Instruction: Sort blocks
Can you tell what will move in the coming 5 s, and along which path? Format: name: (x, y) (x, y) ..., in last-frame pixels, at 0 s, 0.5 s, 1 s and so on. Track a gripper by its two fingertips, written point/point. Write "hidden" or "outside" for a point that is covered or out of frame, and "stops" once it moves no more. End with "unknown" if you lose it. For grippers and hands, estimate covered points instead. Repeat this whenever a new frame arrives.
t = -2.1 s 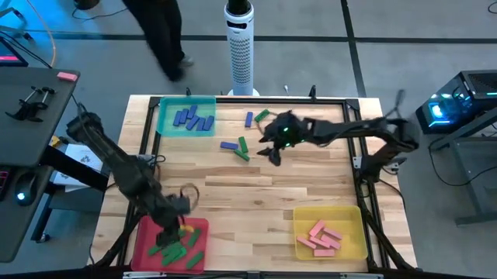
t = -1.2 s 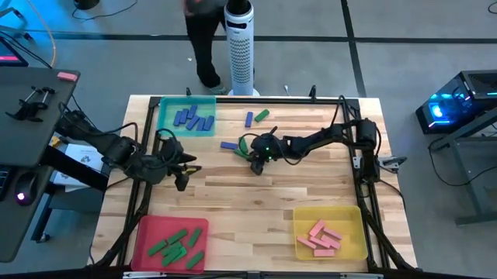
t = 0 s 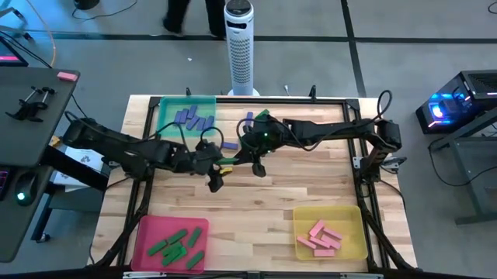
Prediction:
green block: (228, 161) (227, 166) (174, 229) (159, 246) stops
green block: (243, 144) (243, 144) (243, 144) (243, 144) (243, 144) (243, 143) (245, 144) (227, 144) (222, 145) (213, 161) (208, 171)
robot's left gripper: (225, 160)/(230, 171) (231, 167)/(231, 168) (194, 226)/(193, 227) (169, 257)/(168, 261) (160, 225)/(163, 234) (180, 171)/(185, 176) (193, 154)/(197, 161) (211, 135)/(218, 145) (228, 137)/(231, 147) (230, 145)/(230, 146) (193, 197)/(193, 198)
robot's right gripper: (234, 161)/(234, 160) (236, 165)/(236, 164) (241, 153)/(241, 146) (241, 145)/(242, 137) (239, 144)/(246, 135) (245, 150)/(250, 144) (252, 149)/(252, 148) (233, 148)/(233, 147) (227, 151)/(227, 150) (228, 152)/(227, 150) (255, 129)/(259, 123)

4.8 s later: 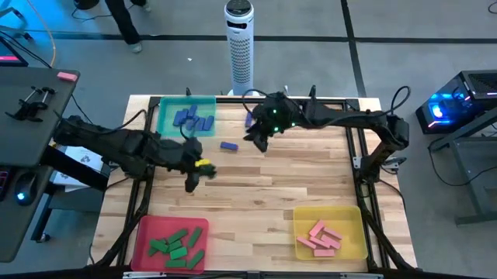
green block: (208, 171) hidden (187, 237) stops
green block: hidden (262, 115) (262, 116) (264, 126) (265, 164) (266, 173) (261, 172) (259, 161) (258, 147) (256, 134) (253, 130)
white tower fan: (241, 50) (241, 50) (241, 50) (241, 50) (238, 48) (218, 42) (165, 25) (132, 18) (107, 13) (81, 9) (70, 7)
robot's left gripper: (216, 168)/(216, 169) (178, 225)/(178, 226) (175, 230)/(175, 237) (166, 215)/(169, 225) (180, 176)/(184, 183) (185, 169)/(188, 178) (199, 161)/(201, 171) (220, 159)/(223, 169) (230, 169)/(233, 176) (237, 153)/(238, 158) (238, 120)/(240, 130)
robot's right gripper: (243, 140)/(244, 135) (261, 116)/(265, 112) (260, 109)/(266, 105) (263, 122)/(268, 117) (268, 165)/(270, 159) (272, 174)/(271, 166) (268, 178)/(267, 170) (257, 176)/(255, 168) (265, 176)/(265, 174) (260, 137)/(261, 135) (252, 133)/(252, 131)

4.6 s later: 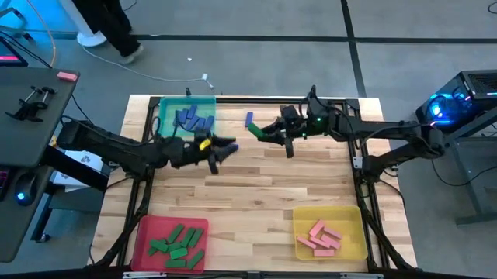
green block: (256, 131) (252, 130) (248, 129) (247, 139) (205, 192) (178, 226) (178, 232) stops
blue block: (229, 146) (229, 146) (229, 146) (229, 146) (229, 146) (229, 146) (229, 146) (229, 146) (229, 146) (227, 141) (198, 122)
white tower fan: (76, 8) (68, 7) (61, 6) stops
robot's left gripper: (237, 142)/(238, 148) (241, 119)/(242, 131) (251, 122)/(251, 133) (255, 131)/(255, 134) (214, 175)/(214, 179) (180, 235)/(179, 241) (195, 216)/(194, 228) (235, 140)/(236, 152) (231, 144)/(231, 155) (232, 144)/(232, 146) (200, 111)/(201, 113)
robot's right gripper: (259, 134)/(259, 132) (251, 133)/(251, 131) (250, 136)/(249, 133) (251, 136)/(250, 131) (254, 139)/(254, 131) (254, 138)/(254, 129) (255, 137)/(255, 128) (263, 147)/(260, 141) (286, 134)/(283, 126) (289, 129)/(288, 120) (290, 120)/(290, 112)

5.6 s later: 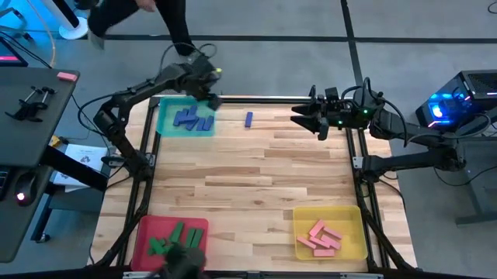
blue block: (248, 119) (248, 119) (248, 119) (241, 120) (235, 132) (221, 128) (205, 118) (197, 122) stops
robot's left gripper: (205, 100)/(213, 106) (245, 108)/(253, 112) (242, 118)/(251, 122) (241, 121)/(245, 123) (229, 137)/(231, 140) (231, 135)/(233, 139) (195, 111)/(199, 114) (194, 101)/(202, 106) (204, 92)/(210, 98) (204, 101)/(211, 103) (207, 95)/(213, 97)
robot's right gripper: (291, 117)/(291, 109) (290, 115)/(291, 107) (291, 116)/(291, 109) (290, 115)/(291, 109) (290, 128)/(289, 121) (292, 134)/(290, 126) (294, 134)/(292, 126) (314, 131)/(315, 124) (325, 148)/(321, 144) (350, 144)/(350, 144) (332, 152)/(332, 152)

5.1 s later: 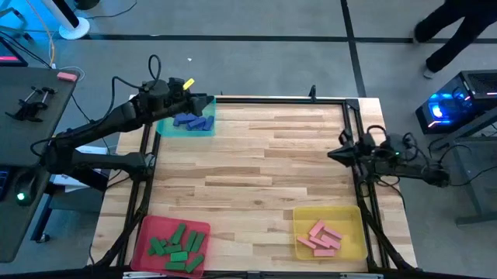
robot's left gripper: (207, 95)/(213, 97) (194, 90)/(200, 94) (168, 94)/(174, 101) (182, 110)/(185, 117) (191, 125)/(193, 130) (193, 137)/(193, 146) (196, 150)/(196, 161) (197, 156)/(195, 165) (196, 160)/(196, 160) stops
robot's right gripper: (328, 154)/(328, 154) (317, 155)/(317, 155) (312, 159)/(312, 159) stops

